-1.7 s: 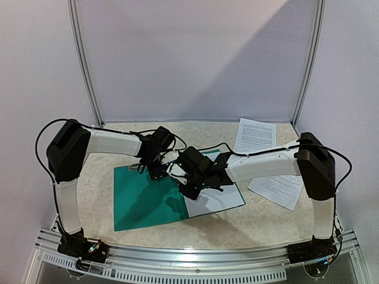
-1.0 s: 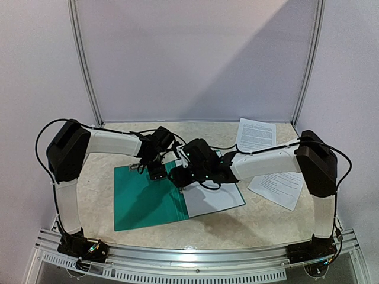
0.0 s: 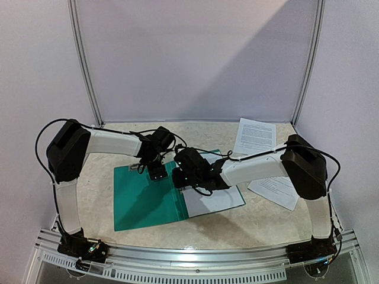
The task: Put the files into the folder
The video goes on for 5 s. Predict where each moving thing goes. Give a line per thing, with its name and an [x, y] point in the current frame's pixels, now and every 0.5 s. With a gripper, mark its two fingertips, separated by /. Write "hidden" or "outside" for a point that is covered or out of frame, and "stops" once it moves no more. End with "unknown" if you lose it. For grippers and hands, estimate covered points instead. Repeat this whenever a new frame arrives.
green folder with clipped page: [176, 188] [176, 188] [176, 187] [176, 187] [176, 187] [175, 189] [174, 190] [173, 192] [171, 194] [167, 197] [165, 199]
robot's left gripper: [154, 157]/[158, 177] [154, 157]/[158, 177] [154, 157]/[159, 177] [154, 157]/[159, 177] [151, 156]/[156, 175] [142, 160]/[144, 176] [141, 164]/[141, 173] [138, 166]/[138, 171] stops
robot's right gripper: [174, 175]/[179, 173] [175, 175]/[176, 174] [174, 177]/[175, 176] [175, 177]/[176, 176] [173, 178]/[174, 177] [172, 179]/[172, 179] [171, 179]/[172, 178] [171, 180]/[172, 179] [170, 183]/[171, 182] [167, 184]/[170, 178] [158, 183]/[163, 173]

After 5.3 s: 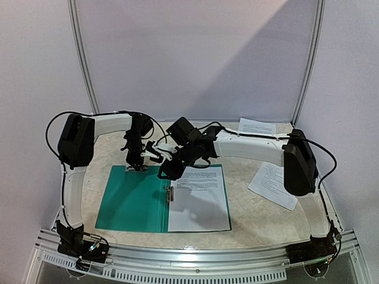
robot's right gripper: [160, 177]/[165, 169] [164, 188]/[167, 183] [162, 185]/[166, 179] [160, 182]/[164, 176] [158, 184]/[162, 178] [161, 187]/[162, 186] [164, 190]/[164, 189] [166, 192]/[166, 192] [169, 194]/[169, 194] [170, 196]/[170, 196] [171, 197]/[171, 197]

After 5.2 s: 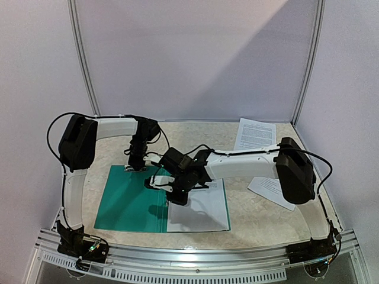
green folder with clipped page: [164, 199] [164, 199] [164, 199] [165, 198] [164, 198] [163, 198] [161, 197] [159, 197] stops
robot's right gripper: [171, 198]/[171, 198] [172, 199]/[172, 199] [172, 200]/[172, 200] [173, 201]/[173, 201] [172, 202]/[172, 201] [172, 203]/[172, 203] [170, 201]/[170, 201] [165, 199]/[165, 199] [163, 199]/[163, 199] [161, 199]/[161, 199] [160, 198]/[160, 197]

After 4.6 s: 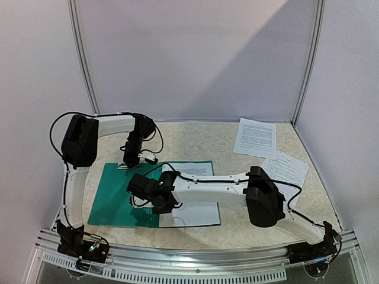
green folder with clipped page: [157, 195] [157, 195] [157, 195] [158, 196] [158, 196] [159, 198] [160, 198] [160, 198] [173, 198] [184, 198] [184, 198]
robot's left gripper: [130, 164]/[130, 168] [130, 164]/[130, 168] [130, 164]/[130, 168] [131, 165]/[130, 169] [131, 165]/[130, 169] [133, 164]/[132, 170] [132, 141]/[133, 151] [88, 173]/[91, 182] [106, 186]/[106, 196] [128, 198]/[126, 208] [138, 156]/[141, 169]
robot's right gripper: [161, 199]/[161, 198] [160, 197]/[160, 197] [160, 197]/[160, 194] [160, 198]/[161, 191] [160, 204]/[161, 194] [189, 172]/[199, 164] [211, 188]/[222, 183] [215, 186]/[227, 183] [224, 191]/[237, 188] [229, 183]/[241, 180] [219, 186]/[231, 182]

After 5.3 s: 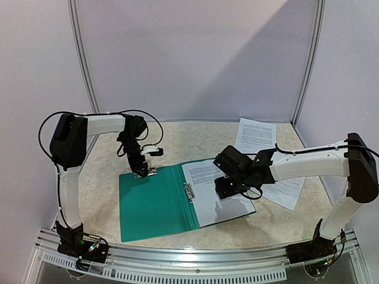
green folder with clipped page: [184, 198] [186, 203] [187, 204] [187, 204] [187, 204] [187, 204] [187, 204] [190, 201] [192, 198] stops
robot's left gripper: [142, 166]/[145, 176] [146, 176]/[148, 183] [137, 157]/[140, 165] [134, 170]/[136, 173] [130, 171]/[133, 175] [129, 172]/[132, 176] [127, 168]/[130, 172] [120, 167]/[122, 170] [125, 182]/[127, 187] [132, 204]/[133, 211] [144, 212]/[142, 220]
robot's right gripper: [216, 191]/[229, 187] [212, 187]/[224, 183] [179, 171]/[190, 165] [172, 180]/[179, 177] [189, 189]/[204, 184] [192, 198]/[205, 192] [194, 195]/[199, 192] [192, 184]/[195, 179] [193, 186]/[191, 180] [190, 185]/[188, 171] [199, 168]/[202, 150]

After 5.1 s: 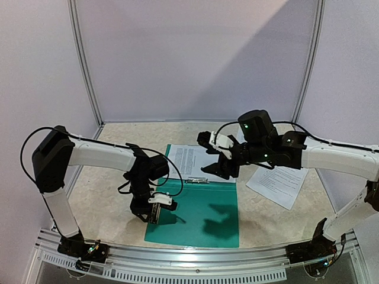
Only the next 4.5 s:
green folder with clipped page: [195, 197] [202, 196] [202, 196] [202, 196] [202, 196] [204, 198] [205, 199] [205, 199] [205, 199] [202, 198]
robot's left gripper: [149, 214]/[147, 222] [159, 206]/[157, 214] [154, 165]/[159, 174] [160, 172]/[166, 178] [162, 178]/[168, 182] [164, 178]/[170, 181] [167, 178]/[173, 180] [167, 178]/[173, 180] [167, 178]/[173, 180] [158, 181]/[166, 185]
robot's right gripper: [203, 170]/[207, 153] [198, 184]/[202, 165] [167, 220]/[167, 209] [159, 226]/[159, 220] [163, 230]/[162, 226] [162, 229]/[161, 225] [159, 226]/[159, 221] [224, 178]/[237, 174] [232, 170]/[247, 171] [220, 166]/[232, 167]

